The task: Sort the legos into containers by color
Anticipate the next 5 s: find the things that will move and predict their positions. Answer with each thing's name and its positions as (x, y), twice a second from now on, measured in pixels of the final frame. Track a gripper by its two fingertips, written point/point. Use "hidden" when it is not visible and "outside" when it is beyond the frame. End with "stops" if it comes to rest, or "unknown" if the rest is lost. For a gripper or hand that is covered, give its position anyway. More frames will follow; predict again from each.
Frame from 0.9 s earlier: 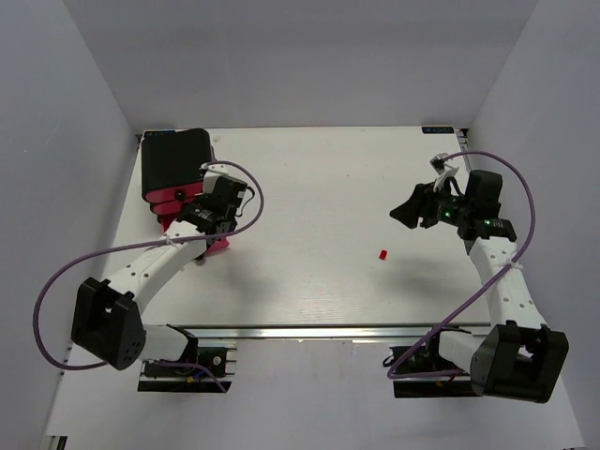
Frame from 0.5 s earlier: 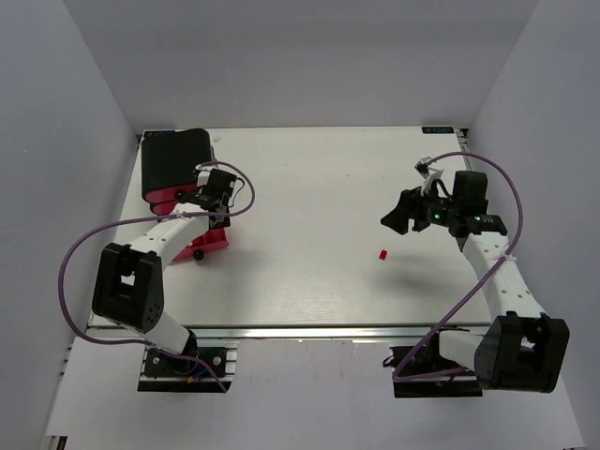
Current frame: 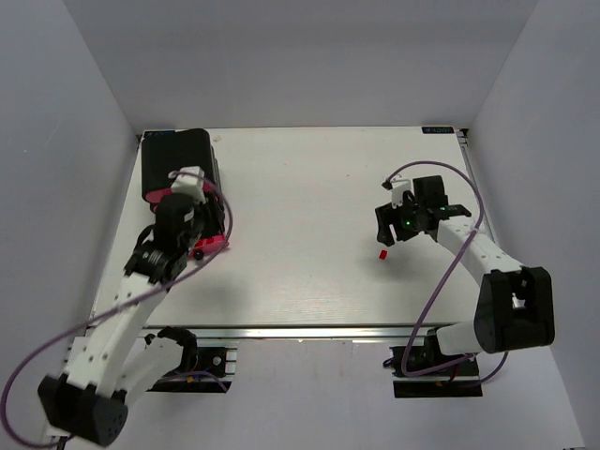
small red lego brick: (382, 254) (382, 254) (382, 254) (373, 250) (321, 223) hidden hidden hidden hidden hidden hidden
pink drawer with black knob: (195, 234) (195, 234) (195, 234) (195, 234) (195, 234) (195, 234) (195, 234) (195, 234) (195, 234) (194, 232) (191, 219)
robot's left gripper: (206, 214)/(223, 213) (203, 220)/(229, 221) (202, 218)/(228, 220) (201, 218)/(227, 220) (189, 218)/(216, 219) (168, 221)/(196, 221) (172, 221)/(189, 220) (219, 236)/(219, 236) (214, 269)/(214, 269) (206, 265)/(209, 251) (203, 249)/(207, 229)
robot's right gripper: (379, 238)/(396, 230) (379, 251)/(397, 248) (374, 254)/(391, 255) (380, 253)/(384, 253) (313, 220)/(316, 218) (216, 227)/(218, 223) (199, 226)/(208, 209) (275, 184)/(275, 184) (353, 207)/(353, 207) stops

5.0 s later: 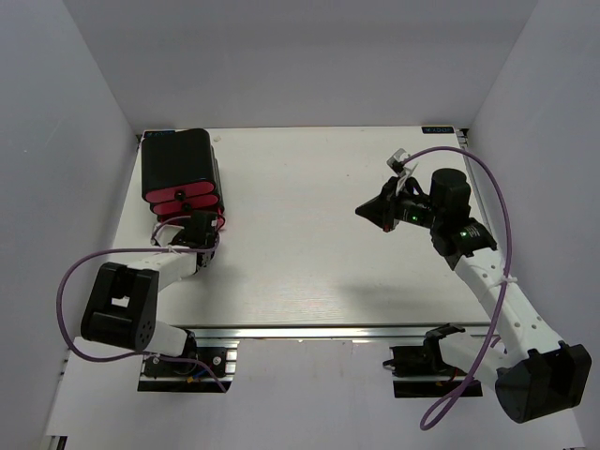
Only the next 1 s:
robot's left gripper: (203, 248)/(207, 227) (200, 232)/(204, 210) (211, 239)/(214, 227)

